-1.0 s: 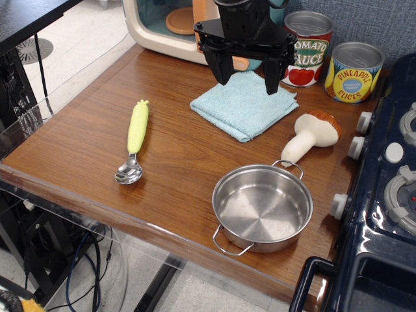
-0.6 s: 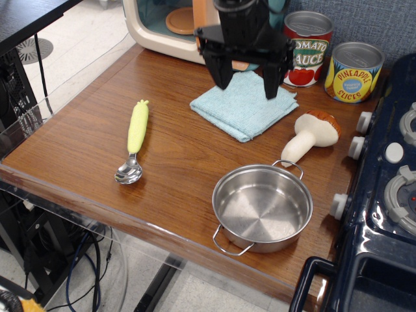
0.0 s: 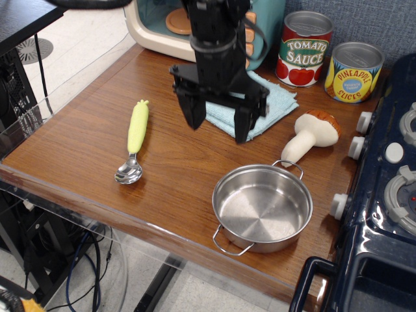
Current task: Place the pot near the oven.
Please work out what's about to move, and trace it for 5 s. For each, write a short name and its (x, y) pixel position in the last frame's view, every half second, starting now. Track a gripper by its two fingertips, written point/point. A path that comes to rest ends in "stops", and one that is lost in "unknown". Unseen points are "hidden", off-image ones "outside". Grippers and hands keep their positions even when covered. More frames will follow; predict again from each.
silver metal pot: (262, 207) (262, 207) (262, 207) (268, 204) (276, 202) (262, 166) (249, 131) (220, 85) (176, 72) (169, 73) (161, 75)
green-handled spoon: (135, 142) (135, 142) (135, 142) (135, 142) (135, 142) (135, 142) (135, 142) (135, 142) (135, 142) (139, 142) (143, 142)
black robot gripper: (195, 128)/(241, 142) (204, 158)/(250, 175) (204, 186)/(248, 203) (218, 190)/(235, 198) (225, 190)/(235, 196) (213, 159)/(223, 165) (201, 127)/(211, 135) (177, 86)/(186, 89) (137, 74)/(146, 75) (130, 80)/(140, 79) (124, 86)/(135, 84)

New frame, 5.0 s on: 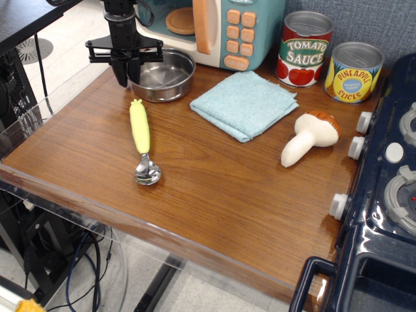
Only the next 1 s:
black robot gripper: (124, 86)/(135, 84) (112, 86)/(138, 83) (101, 82)/(142, 82)

